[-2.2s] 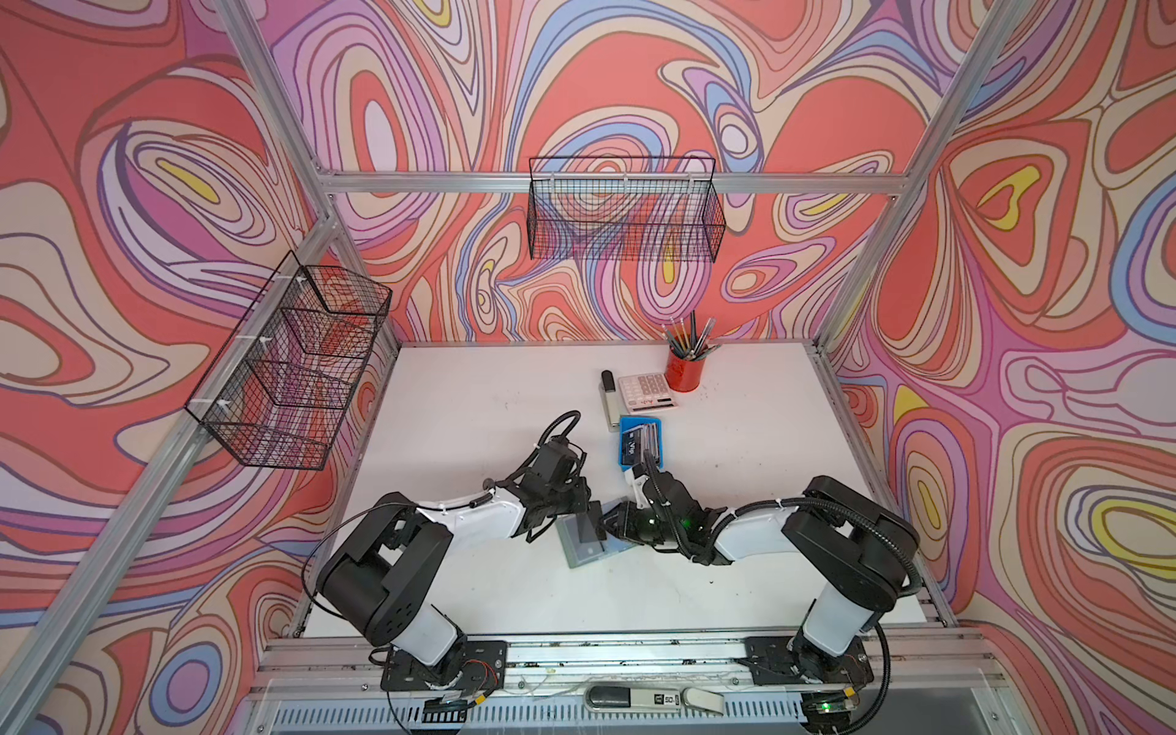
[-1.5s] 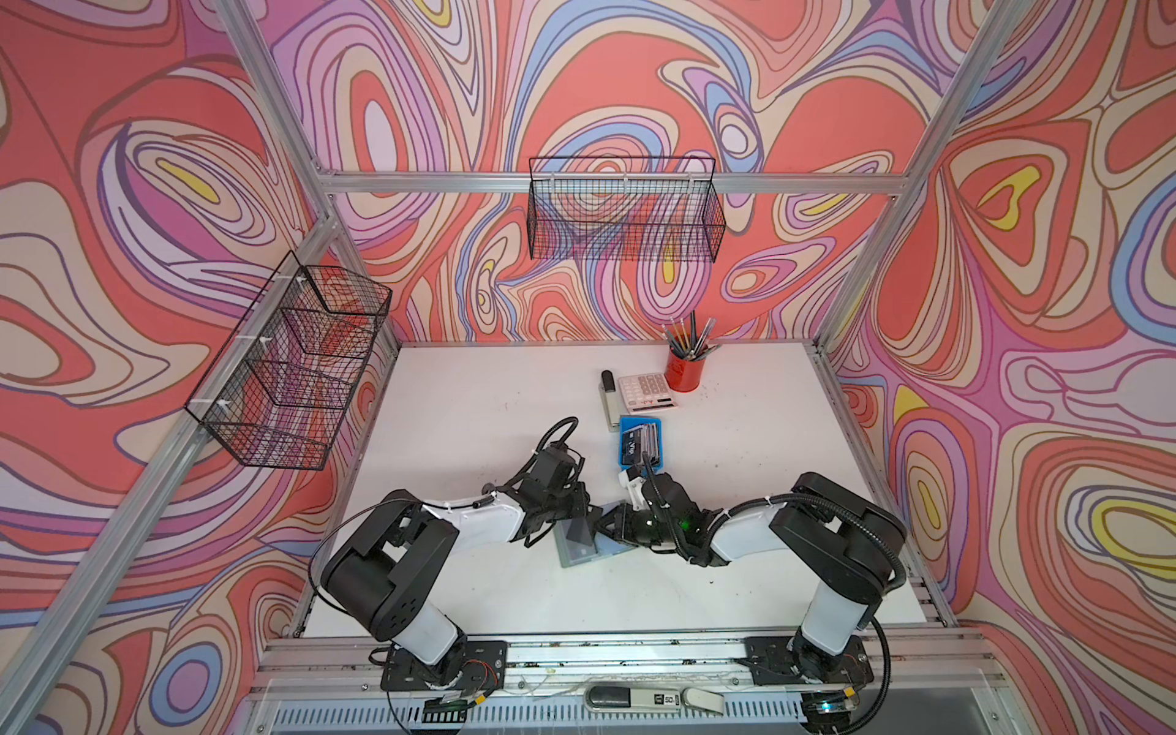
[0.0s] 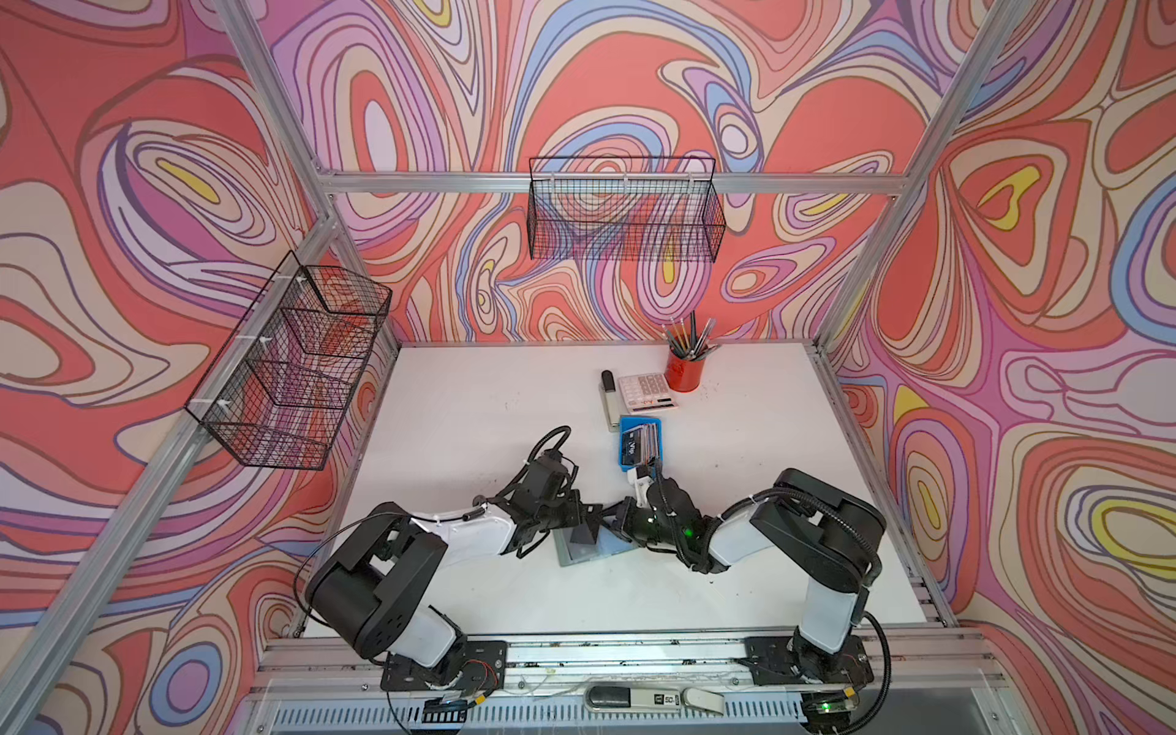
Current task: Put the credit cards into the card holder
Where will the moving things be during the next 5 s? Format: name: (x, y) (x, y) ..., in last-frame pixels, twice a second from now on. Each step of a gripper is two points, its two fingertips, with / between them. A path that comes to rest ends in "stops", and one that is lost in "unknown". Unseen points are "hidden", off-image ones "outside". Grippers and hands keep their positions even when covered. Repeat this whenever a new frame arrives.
robot's left gripper: (580, 507)/(583, 507) (553, 508)/(570, 505) (550, 548)/(563, 545) (562, 542)/(570, 540) stops
robot's right gripper: (595, 516)/(595, 516) (597, 518)/(597, 518) (595, 529)/(595, 529) (589, 526)/(589, 526) (588, 524)/(588, 524) (605, 511)/(615, 511) (597, 531)/(608, 531) (626, 502)/(639, 502) (619, 518)/(634, 515) (626, 520)/(635, 518) (630, 523)/(636, 521)

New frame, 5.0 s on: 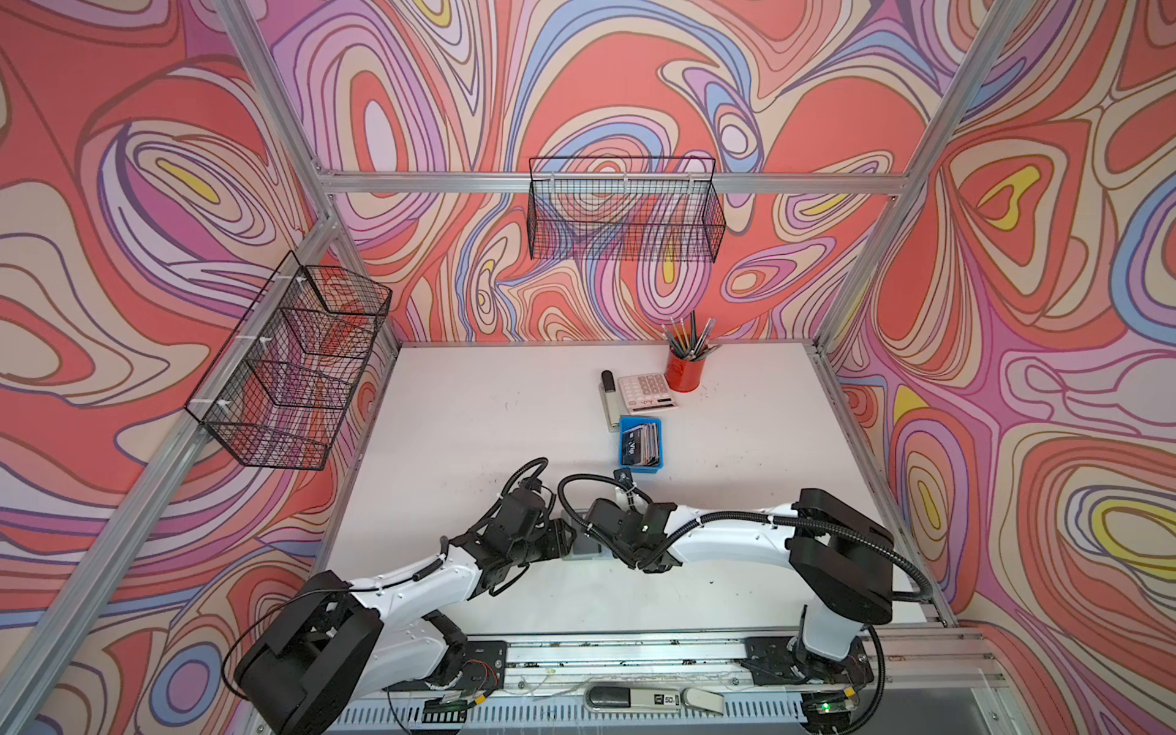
green card holder: (603, 533) (603, 533) (603, 533) (603, 533) (605, 533) (611, 534) (623, 533) (628, 531) stops
robot's left gripper: (558, 537)/(576, 534) (558, 537)/(576, 534) (558, 537)/(576, 534) (559, 537)/(576, 534) (554, 537)/(574, 533) (582, 534)/(597, 531) (609, 531)/(621, 531) (618, 538)/(630, 538) (623, 536)/(630, 536) (623, 531)/(626, 531) (606, 533)/(610, 533)
robot's right gripper: (630, 523)/(636, 521) (624, 524)/(637, 520) (627, 523)/(637, 520) (633, 520)/(633, 520) (638, 523)/(638, 523) (632, 531)/(632, 531) (625, 526)/(625, 526) (653, 520)/(653, 520) (654, 518)/(654, 518) (643, 522)/(643, 522) (636, 522)/(636, 522)

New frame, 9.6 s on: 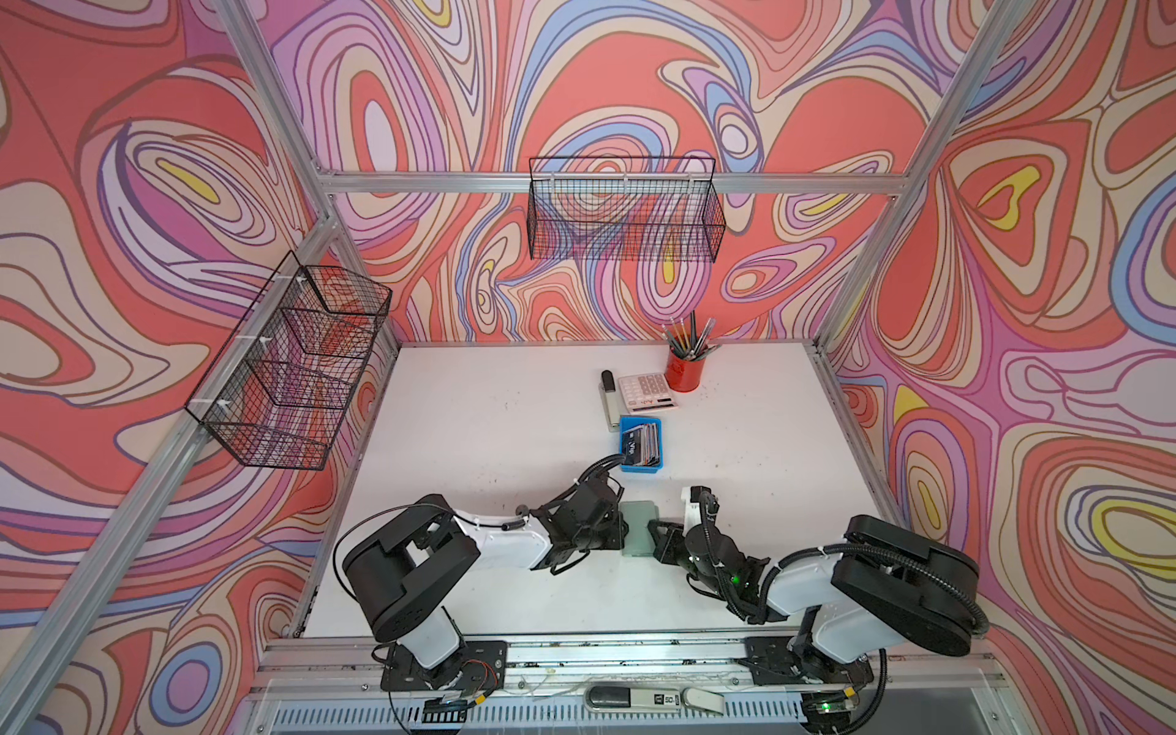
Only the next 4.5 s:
robot's left gripper: (621, 529)/(628, 529) (621, 529)/(628, 529) (621, 529)/(628, 529) (621, 529)/(628, 529) (621, 529)/(628, 529) (621, 529)/(627, 529) (621, 529)/(627, 529) (620, 528)/(626, 528) (617, 527)/(623, 527) (503, 416)/(541, 411)
robot's right gripper: (650, 524)/(650, 524) (646, 517)/(646, 517) (645, 518)/(645, 518) (645, 520)/(645, 520) (643, 518)/(643, 518) (643, 518)/(643, 518) (643, 519)/(643, 519) (641, 520)/(641, 520) (635, 524)/(636, 525) (720, 391)/(760, 409)

